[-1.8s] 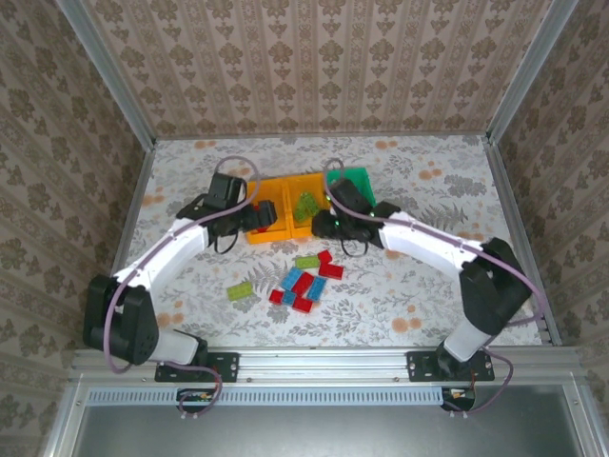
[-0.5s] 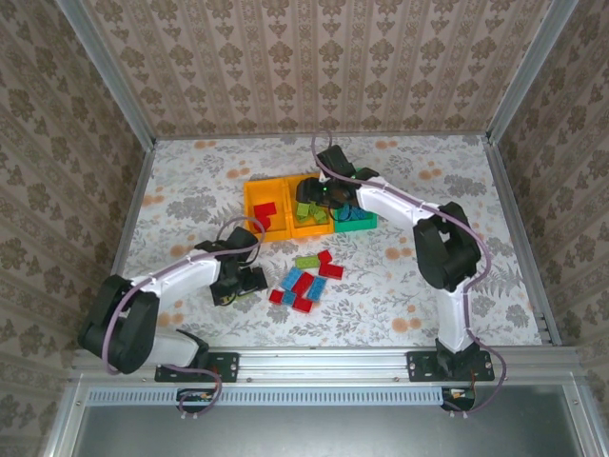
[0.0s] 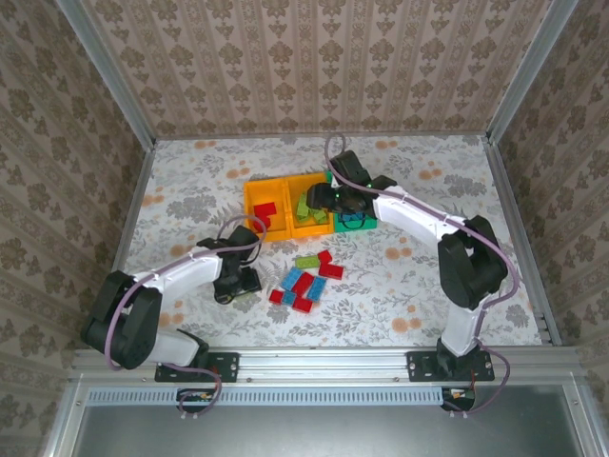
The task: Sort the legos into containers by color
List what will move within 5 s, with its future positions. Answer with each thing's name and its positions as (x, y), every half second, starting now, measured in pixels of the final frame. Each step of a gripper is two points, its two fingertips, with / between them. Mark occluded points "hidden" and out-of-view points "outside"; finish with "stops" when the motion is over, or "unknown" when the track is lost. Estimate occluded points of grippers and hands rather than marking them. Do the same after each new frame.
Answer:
lime green lego brick: (240, 290) hidden hidden (313, 207) (313, 207) (313, 207) hidden (313, 207) stops
red rectangular lego brick: (330, 271) (330, 271) (330, 271) (330, 271) (327, 269) (319, 259) (282, 227) (265, 209) stops
robot's left gripper: (231, 295)/(251, 289) (264, 209)/(285, 205) (300, 193)/(318, 191) (301, 196)/(325, 193) (287, 196)/(313, 191) (259, 204)/(286, 197) (227, 226)/(256, 215) (206, 255)/(237, 241) (214, 262)/(247, 252) (221, 262)/(253, 253) (223, 262)/(255, 254)
robot's right gripper: (311, 200)/(331, 203) (340, 242)/(362, 243) (336, 275)/(360, 266) (328, 276)/(346, 260) (328, 281)/(339, 268) (326, 272)/(333, 264) (270, 235)/(278, 232) (261, 211)/(270, 212) (255, 210)/(275, 213) (309, 242)/(330, 250) (318, 249)/(338, 262)

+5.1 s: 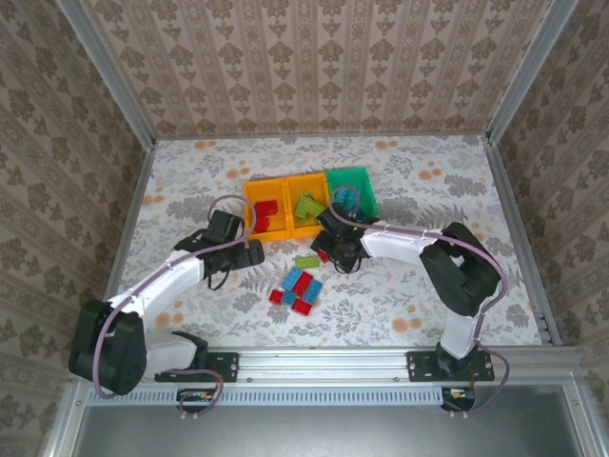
small red square lego brick: (324, 255) (329, 256) (320, 245) (293, 216) (274, 210) (275, 223) stops
robot's left gripper: (223, 262)/(255, 254) (221, 259)/(253, 252) (219, 260)/(251, 252) (217, 261)/(249, 253) (218, 262)/(249, 253) (232, 265)/(264, 262) (247, 291)/(273, 294) (254, 301)/(280, 308) (258, 296)/(285, 303) (260, 296)/(275, 300) (263, 289)/(273, 291)
robot's right gripper: (319, 249)/(338, 263) (325, 251)/(338, 260) (338, 251)/(347, 256) (293, 210)/(300, 214) (266, 196)/(276, 201) (263, 193)/(282, 204) (288, 209)/(309, 219) (294, 210)/(315, 221) (300, 210)/(321, 221) (301, 210)/(323, 221) (310, 207)/(333, 216)

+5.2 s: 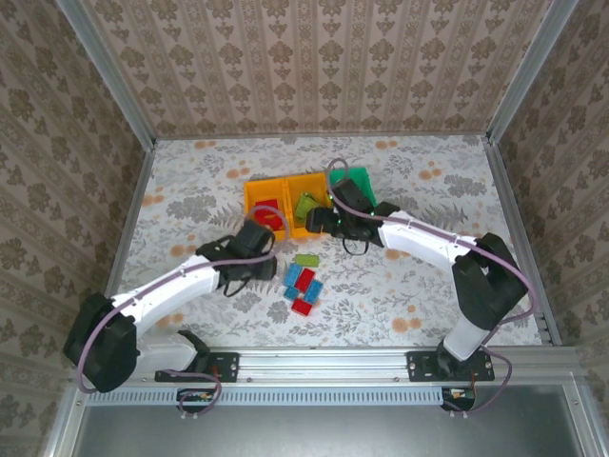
robot's left gripper: (259, 265)/(269, 266) (264, 211)/(275, 211) (263, 210)/(276, 209) (258, 209)/(277, 209) (240, 207)/(265, 204) (231, 221)/(256, 216) (229, 234)/(255, 230) (221, 240)/(247, 234) (218, 244)/(244, 238) stops
robot's right gripper: (312, 223)/(336, 227) (312, 258)/(332, 259) (308, 265)/(333, 268) (295, 259)/(322, 261) (298, 263)/(322, 264) (312, 255)/(327, 254) (298, 233)/(322, 232) (289, 260)/(315, 254) (293, 266)/(316, 258) (297, 263)/(314, 256) (298, 241)/(316, 238)

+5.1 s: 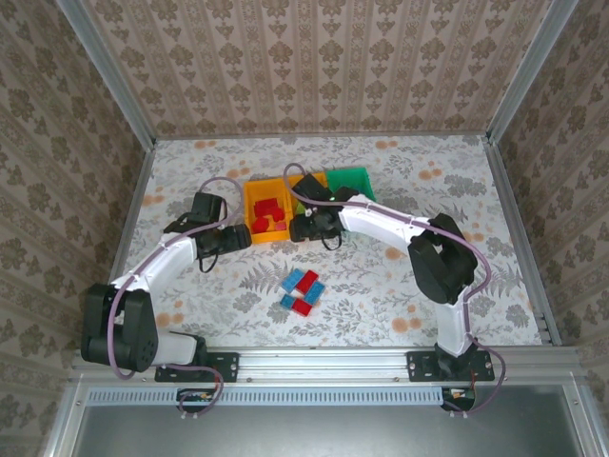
robot's left gripper: (217, 246)/(244, 240) (219, 249)/(245, 242) (219, 252)/(245, 245) (220, 253)/(246, 246) (222, 254)/(249, 247) (222, 247)/(249, 240) (227, 199)/(257, 194) (266, 143)/(294, 140) (272, 149)/(298, 142) (275, 165)/(298, 158) (275, 161)/(297, 154)
robot's right gripper: (298, 235)/(317, 233) (301, 214)/(319, 216) (301, 199)/(318, 203) (297, 192)/(319, 198) (301, 193)/(326, 199) (304, 196)/(329, 201) (315, 190)/(344, 193) (355, 176)/(383, 182) (363, 176)/(389, 181) (370, 183)/(391, 187) (368, 191)/(376, 193)

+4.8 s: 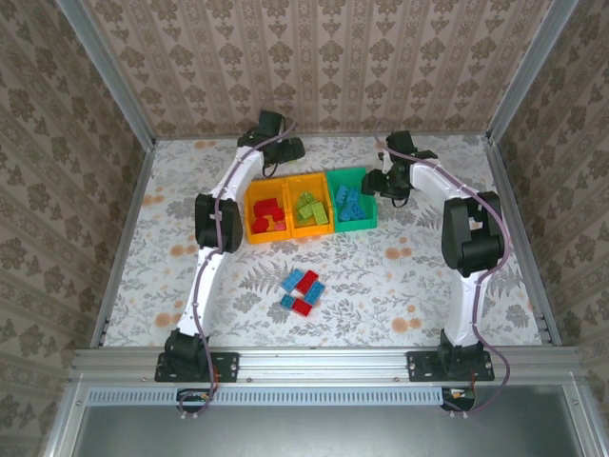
lime green lego brick: (319, 213) (333, 213) (367, 216) (371, 217) (373, 218) (374, 219) (374, 219) (373, 220) (373, 220) (379, 221) (392, 222)
lime green lego brick: hidden hidden hidden hidden hidden hidden hidden (295, 153) (310, 157) (321, 160) hidden
red rectangular lego brick: (266, 207) (281, 202) (322, 193) (326, 193) (330, 193) (331, 193) (331, 193) (330, 193) (330, 193) (336, 193) (351, 191)
small red square lego brick: (280, 225) (293, 222) (326, 214) (331, 214) (333, 214) (334, 214) (334, 214) (333, 214) (333, 214) (339, 214) (351, 213)
small red square lego brick: (278, 214) (291, 210) (328, 203) (332, 203) (335, 204) (336, 204) (336, 204) (335, 204) (335, 204) (341, 204) (355, 203)
orange bin with red legos: (267, 209) (283, 205) (320, 197) (324, 197) (327, 197) (328, 198) (328, 198) (327, 198) (326, 198) (334, 197) (347, 196)
orange bin with green legos: (309, 205) (325, 203) (362, 206) (366, 206) (368, 207) (369, 207) (369, 208) (368, 208) (367, 208) (375, 209) (388, 210)
green bin with blue legos: (351, 199) (368, 201) (405, 213) (410, 215) (412, 217) (412, 218) (412, 218) (411, 219) (411, 219) (417, 221) (429, 225)
robot's left gripper: (275, 160)/(297, 153) (273, 163)/(295, 156) (271, 164)/(294, 159) (268, 167)/(290, 160) (269, 167)/(287, 158) (284, 158)/(303, 149) (288, 156)/(308, 148) (293, 141)/(312, 134) (291, 152)/(310, 143) (295, 153)/(313, 144) (307, 160)/(327, 153)
robot's right gripper: (366, 191)/(384, 195) (382, 200)/(388, 201) (421, 216)/(425, 217) (427, 218)/(431, 219) (429, 218)/(434, 220) (429, 221)/(434, 222) (428, 221)/(433, 222) (428, 221)/(433, 223) (428, 221)/(434, 223) (430, 222)/(434, 223) (455, 229)/(458, 230)

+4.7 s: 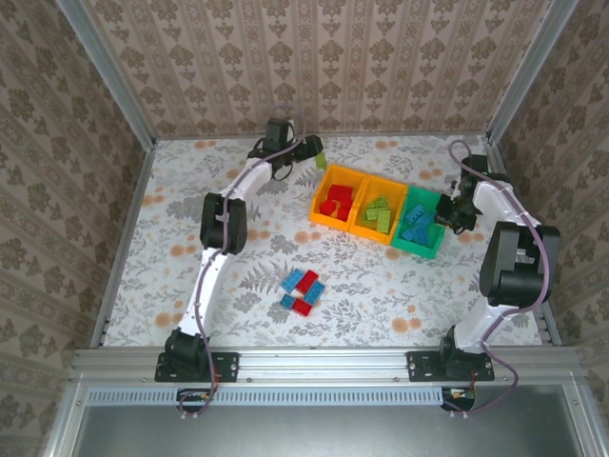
lime green lego brick: (383, 221) (397, 222) (400, 223) (399, 223) (398, 223) (397, 224) hidden hidden hidden hidden hidden
red rectangular lego brick: (341, 192) (358, 191) (362, 190) (361, 190) (361, 190) (361, 190) (368, 194) (376, 198) (384, 202) stops
small red square lego brick: (343, 214) (357, 213) (360, 212) (359, 213) (359, 213) (358, 213) (365, 217) (374, 221) (383, 226) stops
small red square lego brick: (345, 204) (361, 202) (364, 202) (364, 202) (363, 202) (363, 203) (370, 206) (379, 210) (387, 214) stops
orange bin with red legos: (339, 196) (353, 195) (356, 195) (355, 195) (355, 195) (354, 195) (361, 199) (370, 204) (379, 208) stops
orange bin with green legos: (380, 209) (393, 210) (396, 210) (395, 211) (395, 212) (394, 212) (402, 216) (411, 222) (421, 227) stops
green bin with blue legos: (422, 222) (434, 227) (437, 228) (436, 228) (435, 229) (434, 230) (443, 235) (455, 240) (465, 246) stops
robot's left gripper: (300, 154)/(319, 147) (306, 164)/(328, 158) (306, 167)/(327, 163) (305, 169)/(327, 165) (297, 170)/(323, 166) (240, 165)/(271, 155) (229, 185)/(258, 174) (237, 186)/(265, 175) (248, 174)/(274, 164) (253, 175)/(280, 168) (250, 202)/(278, 198)
robot's right gripper: (440, 224)/(443, 225) (456, 231)/(459, 233) (457, 232)/(460, 234) (452, 228)/(462, 233) (428, 180)/(454, 191) (348, 148)/(371, 152) (312, 158)/(334, 162) (313, 165)/(332, 170) (330, 179)/(350, 183) (336, 176)/(357, 181) (310, 183)/(335, 187)

